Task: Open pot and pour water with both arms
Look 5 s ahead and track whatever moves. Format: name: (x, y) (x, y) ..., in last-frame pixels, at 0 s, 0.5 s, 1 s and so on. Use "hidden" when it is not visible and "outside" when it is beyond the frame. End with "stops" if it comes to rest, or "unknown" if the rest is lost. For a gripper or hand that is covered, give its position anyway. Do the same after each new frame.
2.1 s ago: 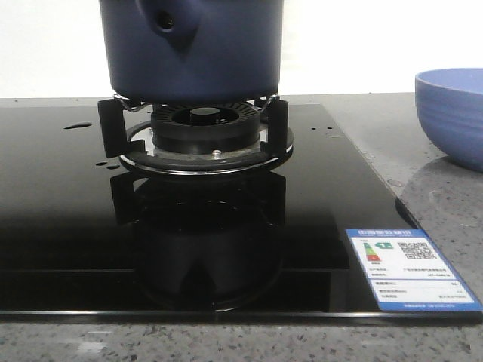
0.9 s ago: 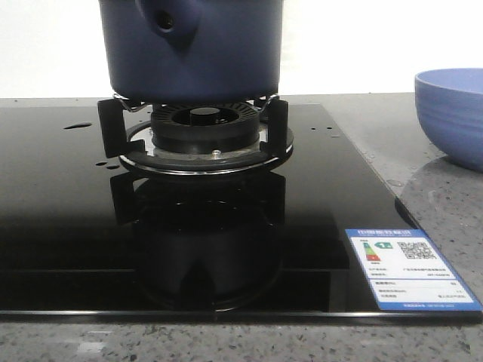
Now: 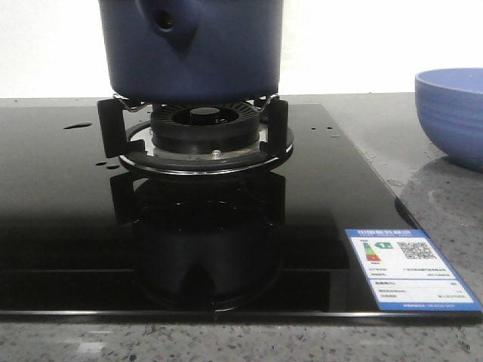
light blue bowl: (457, 117) (457, 117) (457, 117) (457, 117) (457, 117) (457, 117) (457, 117) (457, 117) (457, 117) (457, 117) (453, 98)

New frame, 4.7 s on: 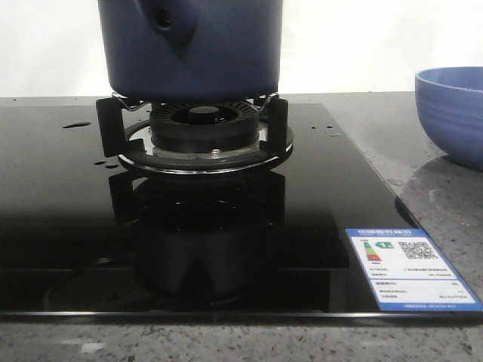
light blue bowl: (457, 117) (448, 80) hidden hidden hidden hidden hidden hidden hidden hidden (417, 3)

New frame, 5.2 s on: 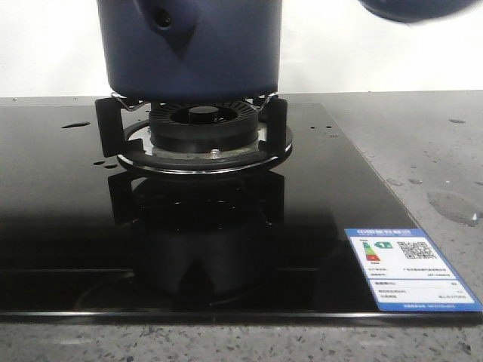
light blue bowl: (417, 3) (453, 77) (455, 116) stops

